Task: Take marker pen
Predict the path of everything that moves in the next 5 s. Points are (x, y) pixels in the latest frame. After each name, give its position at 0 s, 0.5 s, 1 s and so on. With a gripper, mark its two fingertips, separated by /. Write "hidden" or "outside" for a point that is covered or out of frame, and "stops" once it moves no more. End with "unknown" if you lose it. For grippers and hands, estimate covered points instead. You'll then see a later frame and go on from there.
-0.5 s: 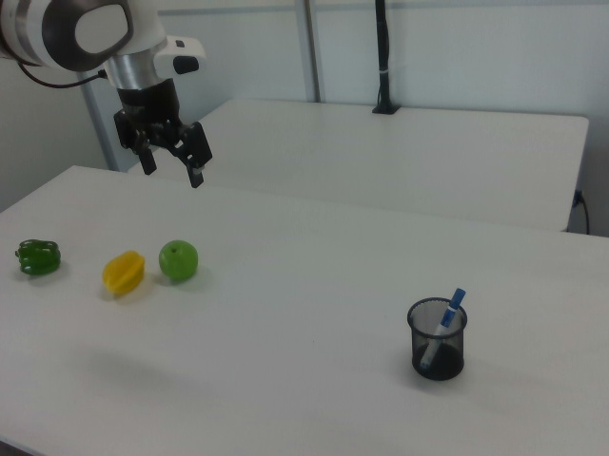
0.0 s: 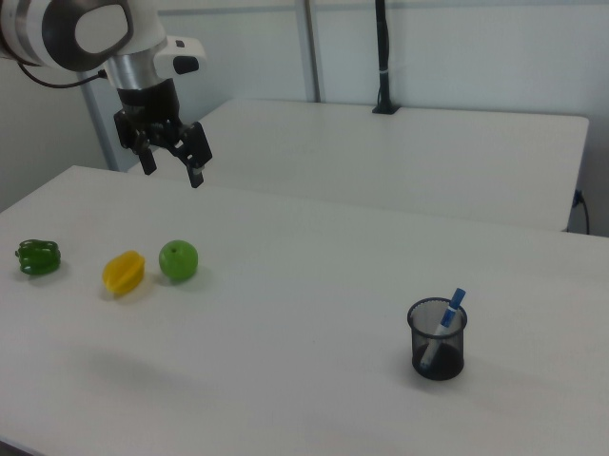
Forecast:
blue and white marker pen: (442, 329) (442, 329) (442, 329) (442, 329) (442, 329) (442, 329) (443, 329) (444, 331) (440, 319) (426, 276) (412, 233)
gripper: (197, 185)/(154, 173) (202, 186)/(159, 174) (262, 163)/(221, 150) (372, 183)/(332, 168) (442, 234)/(407, 212) (469, 280)/(436, 255) (473, 301)/(449, 283) (476, 304)/(460, 293) (472, 301)/(466, 296) (478, 263)/(471, 258) (449, 196)/(443, 191)

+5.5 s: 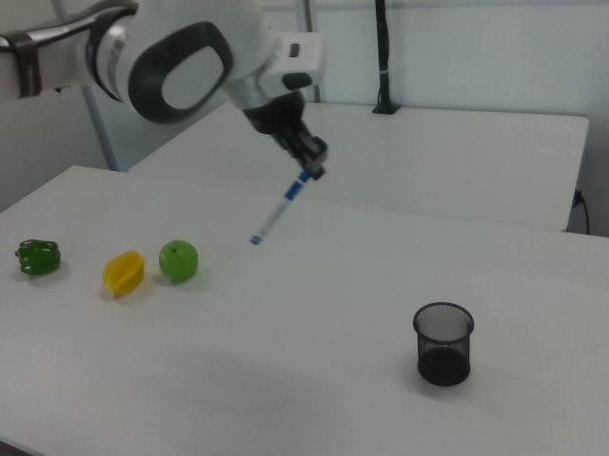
blue and white marker pen: (284, 203) (248, 242) (212, 280) (189, 305) (182, 312) (176, 318) (173, 319) stops
gripper: (321, 174)/(315, 170) (226, 207)/(219, 204) (208, 258)/(201, 256) (221, 288)/(213, 286) (205, 295)/(199, 294) (201, 298)/(194, 296) (211, 300)/(184, 292) (211, 283)/(174, 274) (185, 231)/(146, 221) (140, 190)/(107, 176) (162, 170)/(127, 154)

